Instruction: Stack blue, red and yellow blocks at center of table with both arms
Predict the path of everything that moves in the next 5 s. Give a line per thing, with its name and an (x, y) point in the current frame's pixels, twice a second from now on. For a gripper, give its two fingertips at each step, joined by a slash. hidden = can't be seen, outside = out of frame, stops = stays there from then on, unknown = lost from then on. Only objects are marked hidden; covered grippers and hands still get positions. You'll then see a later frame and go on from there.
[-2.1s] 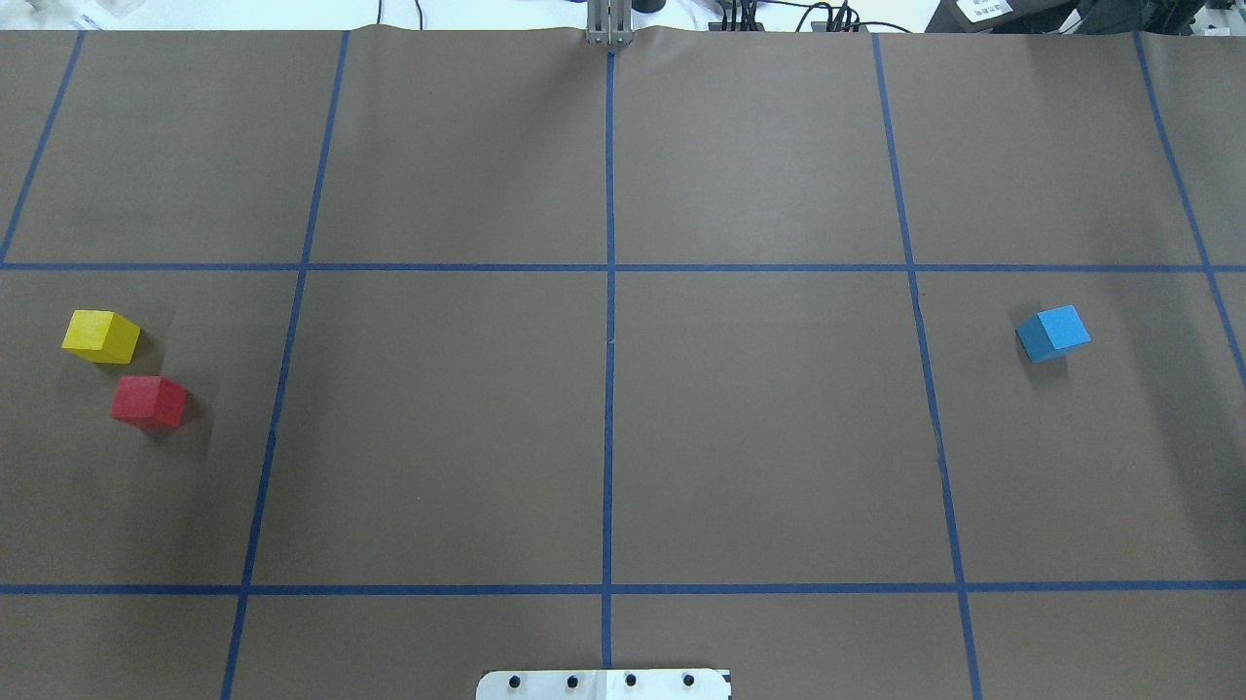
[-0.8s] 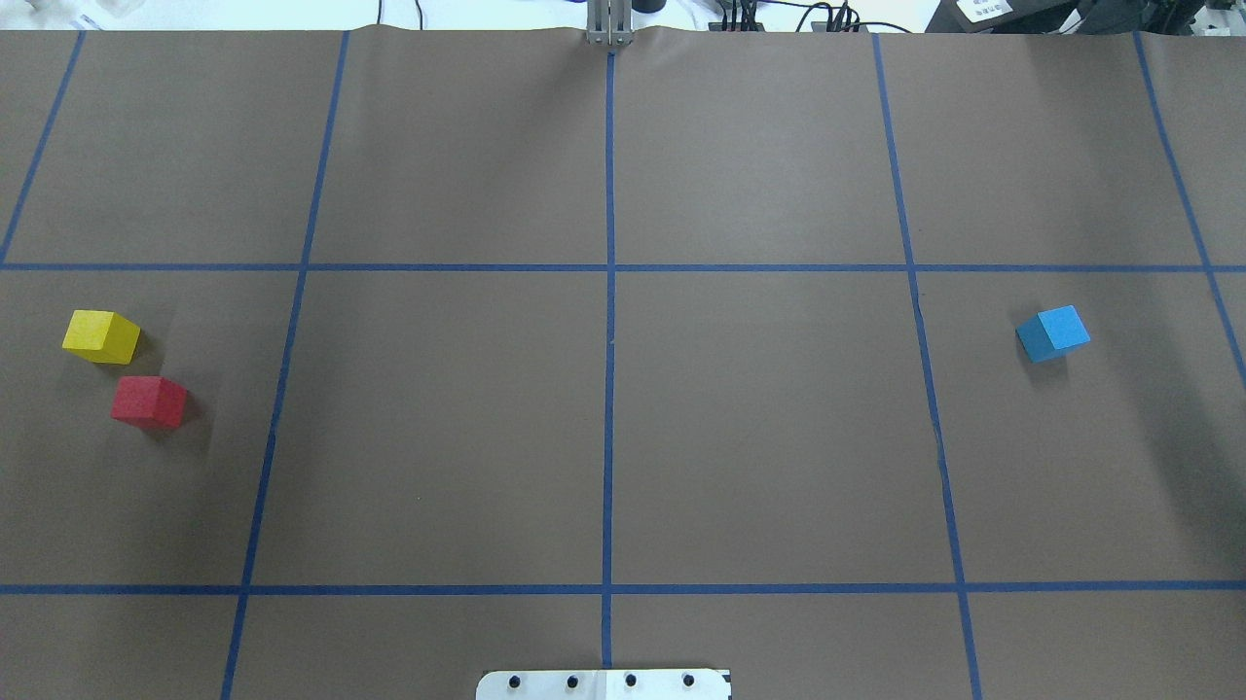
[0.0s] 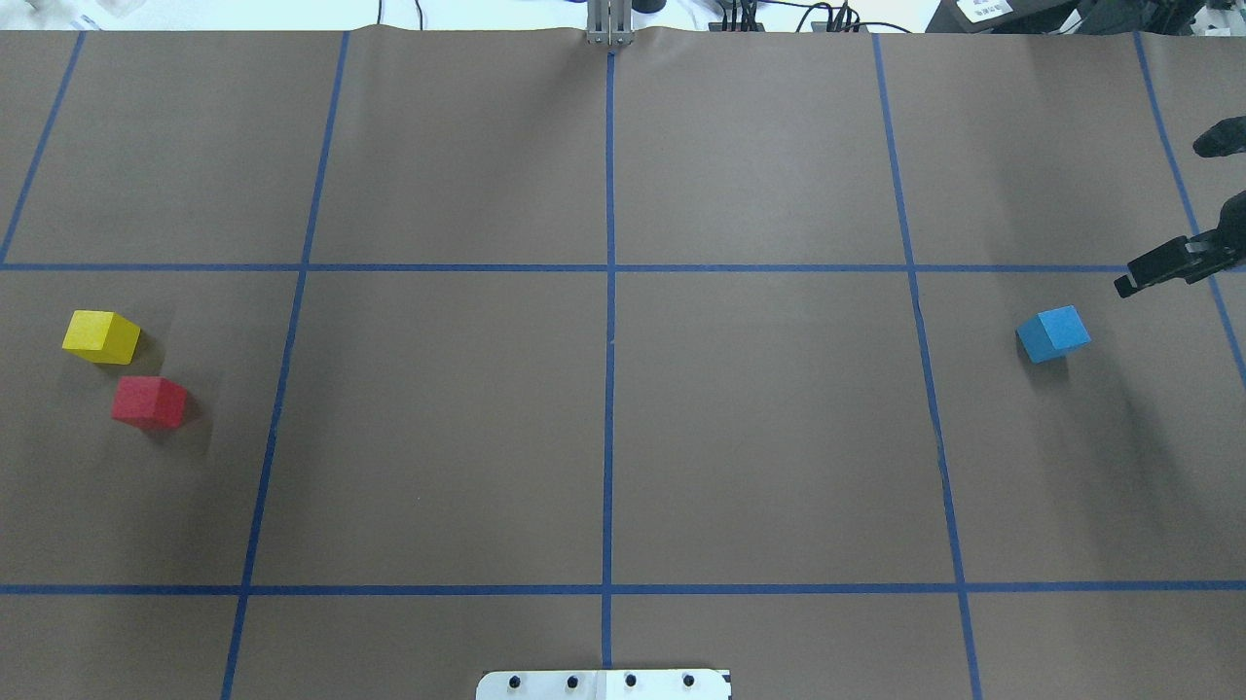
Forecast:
blue block: (1053, 332) (1053, 332) (1053, 332) (1053, 332) (1046, 327) (989, 270) (857, 277) (716, 290) (632, 309) (615, 327) (612, 335)
robot's right gripper: (1129, 286)/(1192, 273) (1073, 295)/(1137, 285) (1046, 321)/(1109, 309) (1033, 337)/(1095, 324) (1027, 329)/(1061, 321) (974, 275)/(1008, 267) (816, 223)/(855, 219) (656, 264)/(697, 266) (610, 302)/(649, 303) (599, 320)/(637, 321) (587, 320)/(636, 324)

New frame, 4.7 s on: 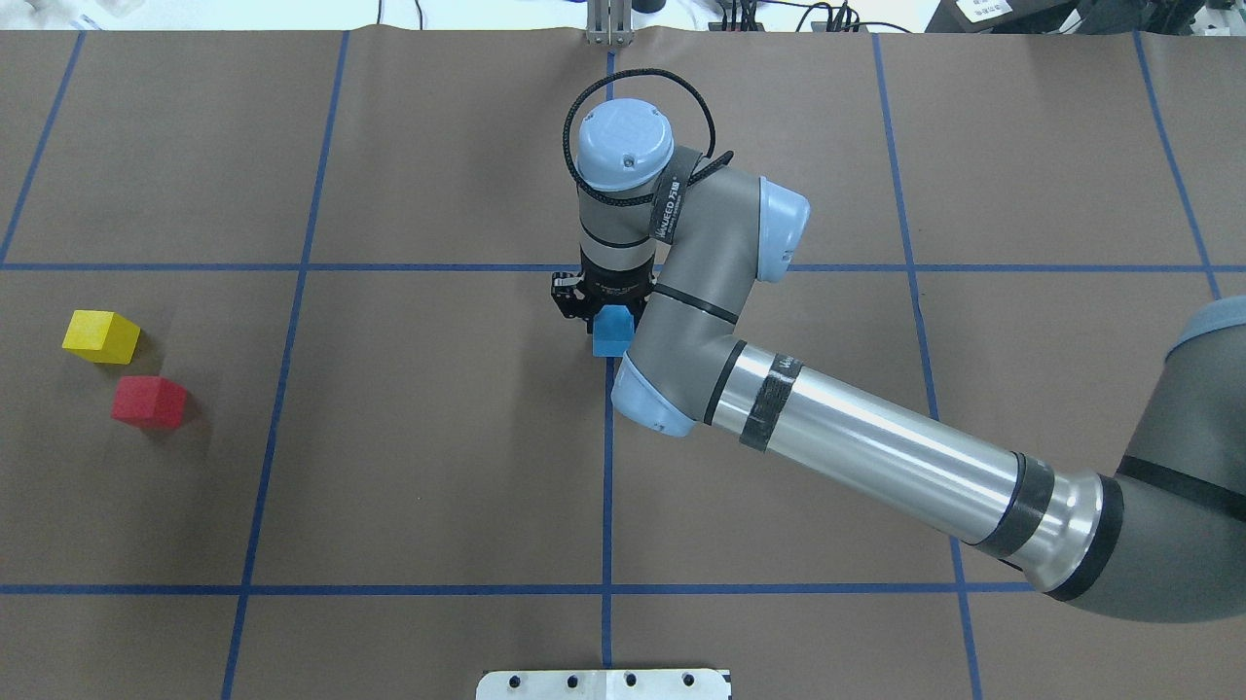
red block: (150, 402) (150, 402) (150, 402) (150, 402) (150, 402) (150, 402) (150, 402) (150, 402) (152, 402) (176, 387) (235, 349)
robot's left gripper: outside outside outside outside/(17, 243) (67, 337)/(147, 336) (89, 370)/(167, 370) (95, 382)/(172, 384) (103, 388)/(179, 389) (129, 386)/(178, 387) (146, 378)/(190, 379) (249, 312)/(295, 314)
robot's right gripper: (597, 323)/(636, 324) (578, 316)/(638, 322) (595, 264)/(666, 271) (754, 197)/(824, 196) (865, 168)/(934, 161) (881, 171)/(950, 162) (883, 173)/(952, 164) (884, 175)/(953, 166) (888, 178)/(956, 169) (891, 177)/(960, 169) (928, 167)/(997, 161)

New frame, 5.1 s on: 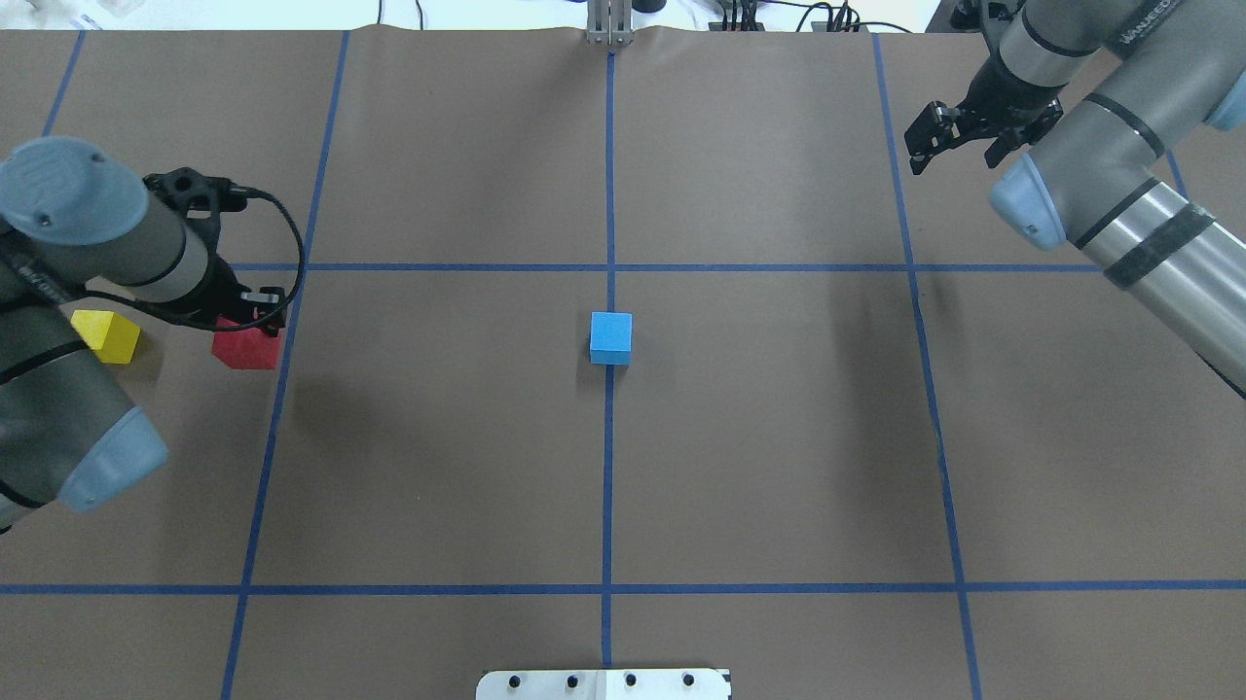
red block: (247, 342) (443, 264) (529, 265) (575, 304) (595, 315) (609, 315) stops
robot's left gripper: (277, 296)/(324, 298) (420, 243)/(467, 247) (515, 252)/(560, 254) (553, 289)/(597, 290) (580, 301)/(624, 303) (587, 300)/(630, 303) (587, 300)/(630, 303) (588, 300)/(631, 304) (583, 303)/(635, 307) (574, 299)/(648, 304) (513, 237)/(593, 238)
robot's right gripper: (942, 167)/(1011, 160) (1023, 178)/(1091, 171) (1073, 178)/(1142, 174) stops

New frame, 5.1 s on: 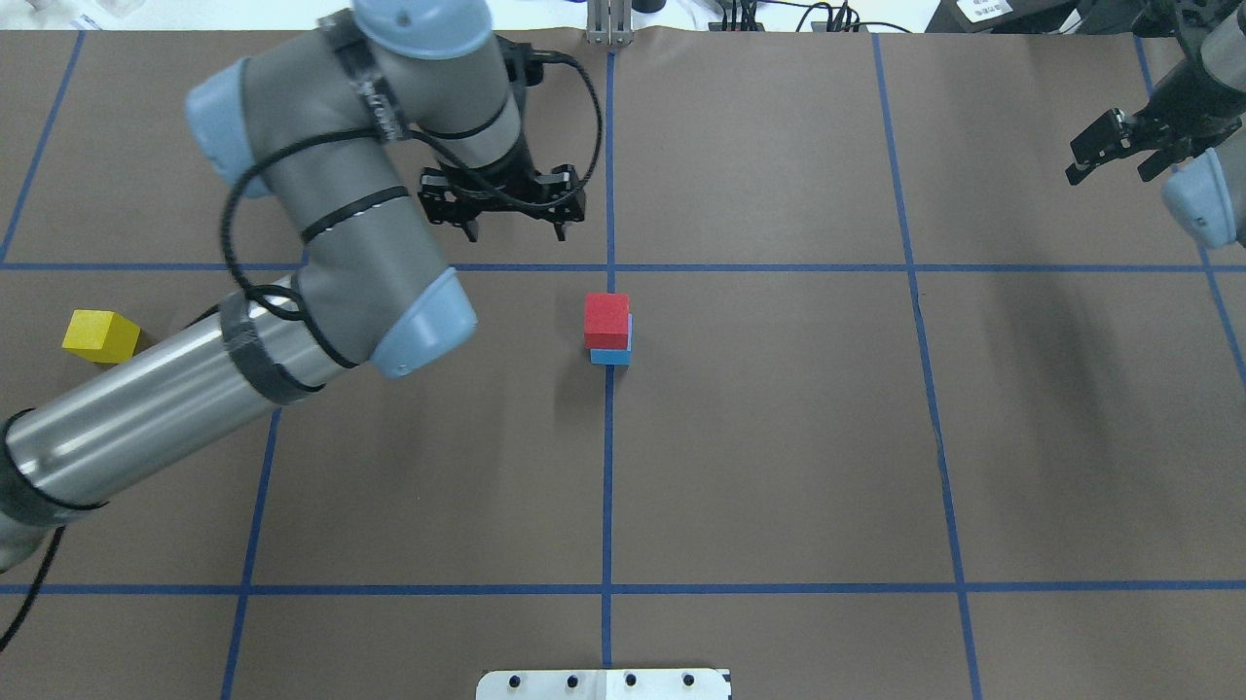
robot's left gripper: (471, 233)/(551, 234) (212, 236)/(291, 249) (82, 277)/(155, 294) (66, 295)/(136, 311) (59, 302)/(128, 318) (53, 311)/(123, 326) stops

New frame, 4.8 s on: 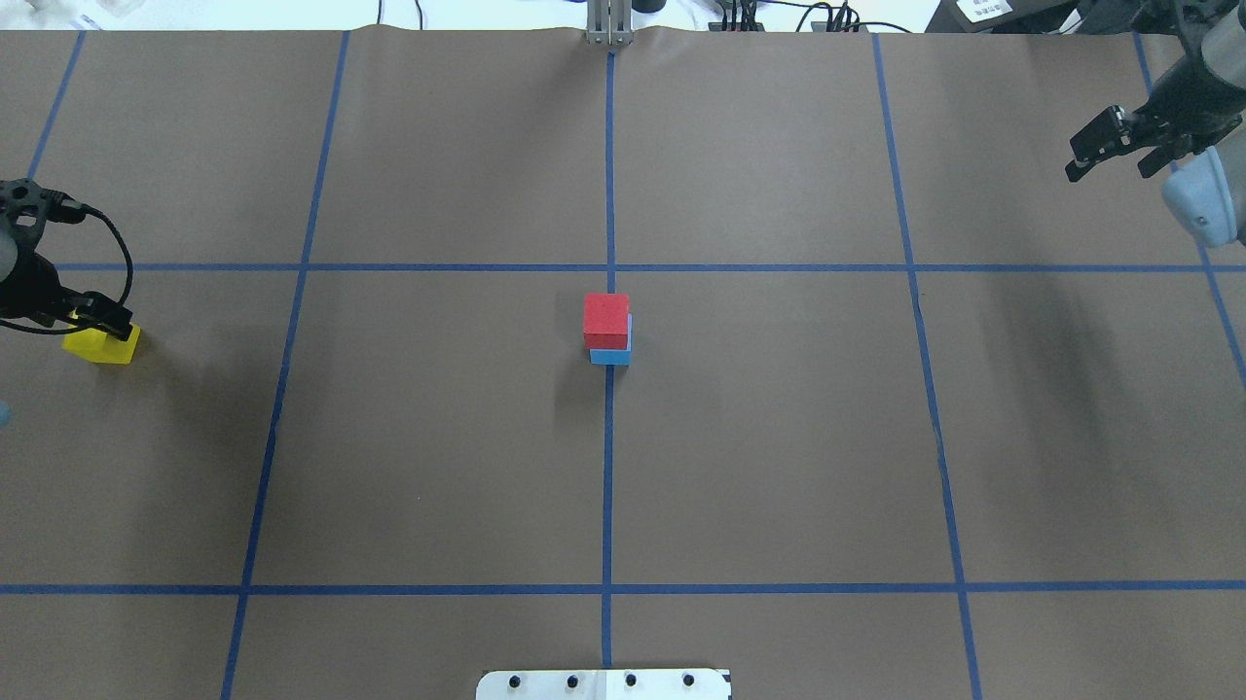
yellow block: (101, 336) (101, 336) (101, 336) (101, 336) (101, 336) (101, 336) (101, 337) (100, 338) (207, 318) (315, 299) (429, 287)
robot's left gripper: (56, 319)/(125, 333) (58, 322)/(128, 336) (62, 326)/(131, 339) (64, 337)/(132, 348) (65, 341)/(131, 352) (78, 334)/(144, 345) (80, 334)/(143, 344) (83, 342)/(122, 348) (58, 372)/(101, 377) (274, 306)/(323, 304) (412, 299)/(465, 296)

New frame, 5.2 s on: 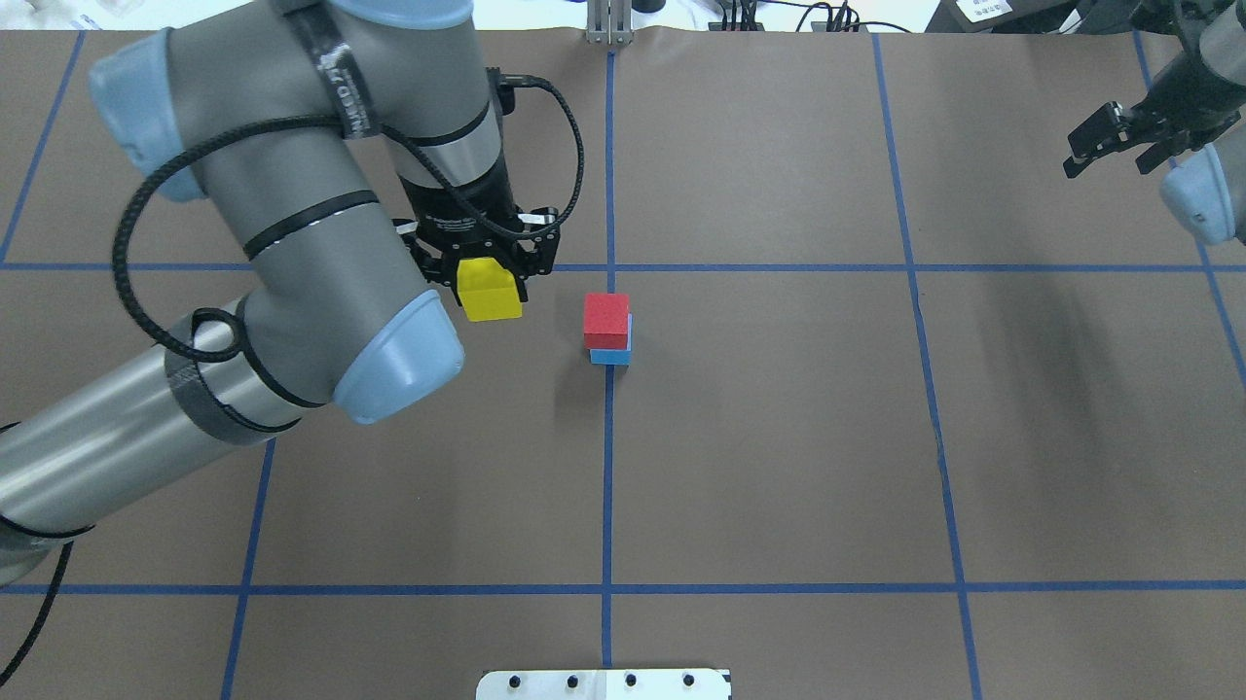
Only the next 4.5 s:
yellow block: (489, 288) (587, 273) (604, 281) (605, 288) (606, 294) stops
robot's left gripper: (476, 297)/(529, 293) (564, 280)/(613, 278) (580, 288)/(626, 288) (582, 298)/(627, 298) (583, 303)/(629, 303) (569, 304)/(648, 305) (549, 261)/(633, 259) (285, 252)/(375, 260) outside/(2, 273) outside
robot's right gripper: (1074, 171)/(1143, 166) (1075, 171)/(1144, 167) (1074, 171)/(1143, 167) (1076, 174)/(1145, 169) (1076, 173)/(1145, 169) (1075, 172)/(1144, 168) (1072, 168)/(1141, 163) (1070, 165)/(1140, 158) (1100, 172)/(1173, 161) outside

